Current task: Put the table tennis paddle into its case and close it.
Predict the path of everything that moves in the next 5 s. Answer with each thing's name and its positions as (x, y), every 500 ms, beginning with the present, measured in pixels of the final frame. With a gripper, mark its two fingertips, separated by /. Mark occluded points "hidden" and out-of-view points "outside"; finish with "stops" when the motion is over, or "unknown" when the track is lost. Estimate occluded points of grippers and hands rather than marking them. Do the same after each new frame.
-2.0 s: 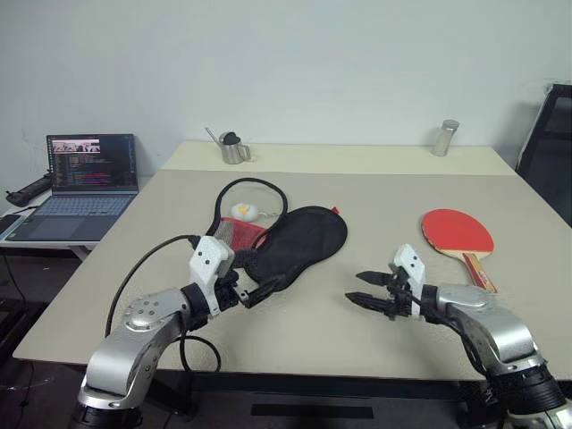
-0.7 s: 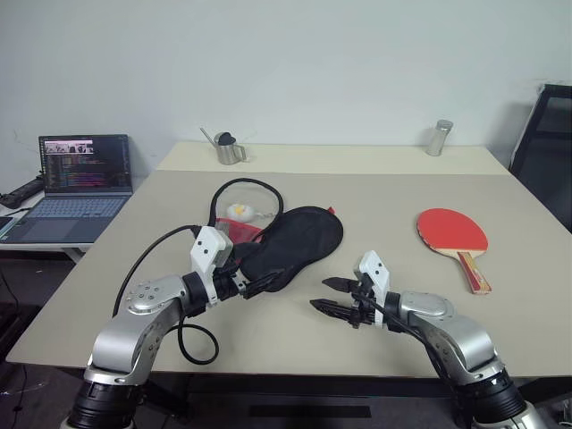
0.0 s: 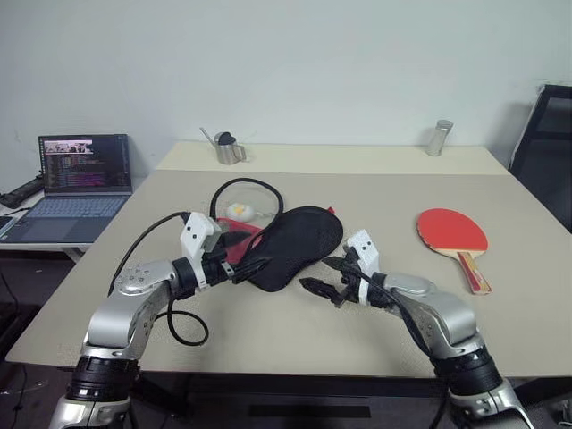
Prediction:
red table tennis paddle: (454, 240) (450, 238) (446, 237) (439, 234) (440, 234) (445, 234) stops
red and black paddle case: (272, 236) (268, 236) (265, 236) (257, 238) (258, 236) (274, 239) (293, 254) (304, 258) (309, 262) (314, 264) (314, 264)
white duck zipper charm: (240, 213) (237, 213) (233, 214) (227, 215) (228, 215) (232, 215) (245, 217) (256, 219) (261, 221) stops
left gripper: (272, 259)/(252, 234) (240, 237)/(220, 215) (231, 239)/(212, 217) (232, 238)/(214, 215) (238, 233)/(219, 210) (248, 231)/(228, 207) (261, 233)/(243, 207) (265, 233)/(248, 207) (272, 233)/(254, 207) (273, 234)/(256, 207) (280, 237)/(264, 210)
right gripper: (299, 281)/(321, 260) (290, 276)/(316, 266) (273, 276)/(295, 265) (270, 273)/(286, 266) (286, 269)/(292, 265) (318, 258)/(322, 255) (353, 267)/(357, 263) (367, 273)/(371, 269) (373, 278)/(376, 274) (377, 277)/(381, 273) (388, 261)/(417, 256)

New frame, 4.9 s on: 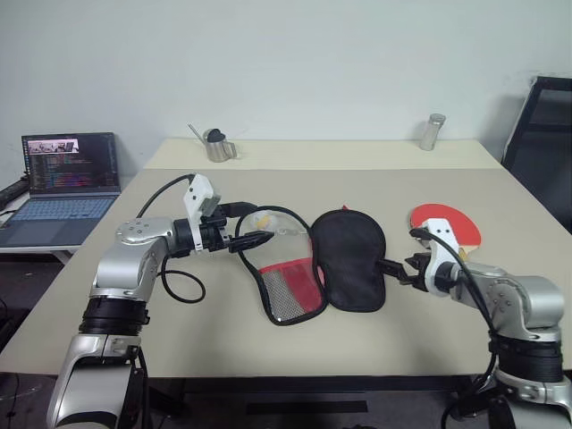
red table tennis paddle: (446, 234) (446, 234) (446, 234) (445, 233) (427, 227) (369, 213) (346, 240) (345, 244) stops
left gripper: (275, 234)/(258, 207) (299, 249)/(289, 219) (304, 249)/(295, 217) (305, 249)/(297, 216) (298, 246)/(287, 214) (276, 247)/(263, 217) (277, 247)/(263, 217) (277, 247)/(263, 217) (278, 247)/(265, 217) (279, 247)/(265, 217) (263, 249)/(247, 223)
right gripper: (375, 264)/(404, 259) (438, 248)/(470, 245) (440, 253)/(467, 249) (443, 255)/(462, 251) (430, 251)/(446, 247) (374, 242)/(390, 238) (347, 265)/(362, 261) (345, 269)/(361, 264) (345, 272)/(362, 266) (344, 273)/(366, 267) (351, 268)/(369, 248)

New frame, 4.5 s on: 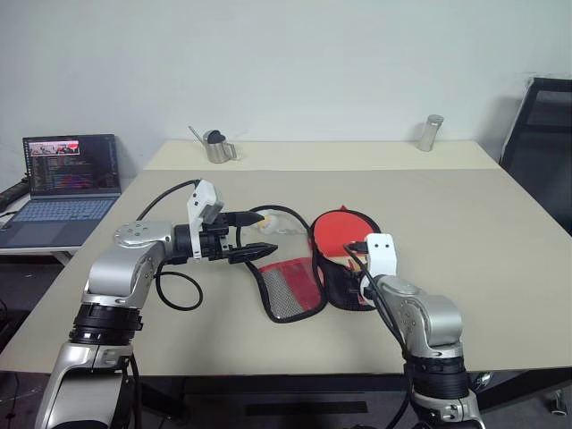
red and black paddle case: (314, 263) (314, 263) (314, 263) (314, 263) (317, 261) (347, 254) (354, 254) (355, 257) (356, 259) (353, 259) (339, 261)
white duck zipper charm: (265, 222) (267, 222) (268, 222) (267, 222) (272, 219) (274, 214) (275, 215) (277, 217) (278, 218) (275, 219) (268, 220)
left gripper: (279, 247)/(265, 217) (263, 249)/(247, 223) (248, 251)/(229, 228) (243, 261)/(225, 239) (263, 268)/(248, 245) (329, 256)/(318, 227) (333, 249)/(323, 218) (320, 244)/(309, 213) (309, 240)/(298, 208) (310, 239)/(298, 207) (300, 255)/(290, 222)
right gripper: (344, 273)/(366, 267) (351, 268)/(369, 248) (358, 262)/(373, 229) (361, 263)/(373, 226) (363, 265)/(376, 227) (379, 258)/(391, 219) (380, 258)/(396, 228) (377, 259)/(398, 242) (374, 262)/(399, 255) (368, 266)/(388, 261) (353, 271)/(367, 266)

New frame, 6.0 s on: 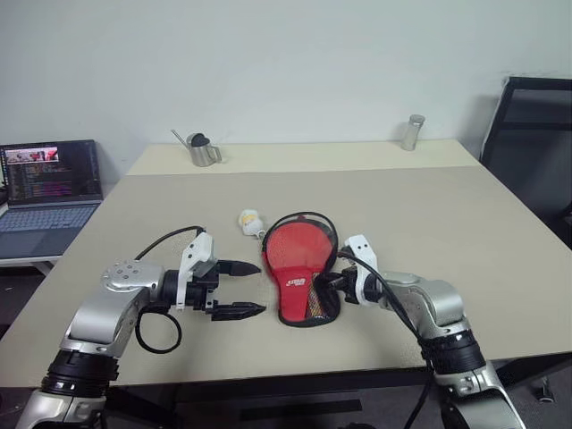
red table tennis paddle: (301, 258) (300, 270) (301, 279) (302, 287) (303, 287) stops
red and black paddle case: (301, 268) (301, 283) (302, 295) (304, 304) stops
white duck zipper charm: (251, 222) (255, 225) (260, 227) (264, 230) (265, 229) (267, 229) (268, 229) stops
left gripper: (266, 308)/(262, 271) (263, 315)/(261, 275) (259, 318)/(260, 276) (256, 320)/(259, 277) (264, 305)/(261, 267) (271, 290)/(263, 257) (260, 246)/(243, 223) (265, 223)/(240, 209) (274, 231)/(251, 219) (277, 237)/(259, 226) (279, 235)/(262, 225)
right gripper: (316, 282)/(323, 277) (316, 296)/(324, 292) (316, 310)/(324, 304) (318, 321)/(325, 315) (319, 307)/(337, 296) (320, 293)/(349, 277) (291, 287)/(316, 268) (277, 288)/(300, 263) (272, 287)/(295, 261) (271, 284)/(295, 259) (279, 279)/(305, 260)

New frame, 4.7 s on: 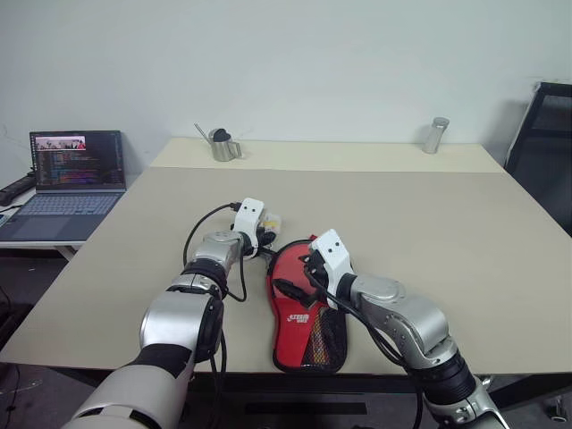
white duck zipper charm: (269, 227) (274, 227) (281, 232) (285, 227) (300, 220) (320, 219) (340, 231) (357, 244) (362, 247) (344, 231) (346, 231)
left gripper: (274, 235)/(259, 224) (282, 234)/(265, 225) (283, 243)/(267, 230) (285, 234)/(273, 223) (298, 228)/(289, 216) (317, 229)/(313, 215) (335, 239)/(336, 224) (350, 251)/(353, 237) (351, 255)/(358, 234) (311, 229)/(316, 201) (299, 246)/(294, 222)
right gripper: (273, 282)/(298, 258) (283, 278)/(309, 261) (280, 292)/(301, 273) (279, 291)/(301, 272) (285, 295)/(308, 275) (288, 301)/(312, 281) (287, 305)/(311, 285) (287, 307)/(310, 287) (284, 308)/(307, 288) (280, 308)/(303, 288) (282, 288)/(306, 269)

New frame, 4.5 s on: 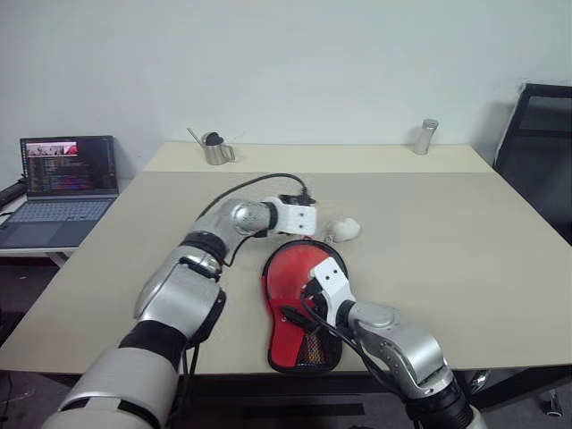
red table tennis paddle: (304, 287) (306, 287) (307, 287) (306, 287) (305, 287) (304, 287) (302, 287) (307, 287) (311, 288) (314, 289) (320, 291)
red and black paddle case: (306, 305) (307, 305) (308, 305) (308, 305) (307, 305) (305, 305) (304, 305) (308, 305) (312, 306) (315, 306) (322, 308)
white duck zipper charm: (344, 231) (346, 231) (347, 231) (346, 230) (345, 229) (343, 229) (341, 229) (342, 224) (356, 223) (370, 243) (398, 286)
left gripper: (311, 229)/(316, 201) (299, 246)/(294, 222) (294, 270)/(281, 250) (296, 274)/(283, 254) (298, 279)/(286, 258) (303, 281)/(292, 260) (308, 284)/(299, 263) (318, 285)/(309, 265) (325, 287)/(316, 266) (329, 289)/(321, 268) (336, 293)/(329, 273)
right gripper: (280, 308)/(303, 288) (282, 288)/(306, 269) (295, 269)/(319, 250) (312, 241)/(336, 228) (326, 219)/(349, 212) (328, 226)/(345, 216) (329, 232)/(341, 221) (332, 227)/(344, 216) (349, 230)/(357, 215) (366, 250)/(367, 237) (401, 294)/(393, 280)

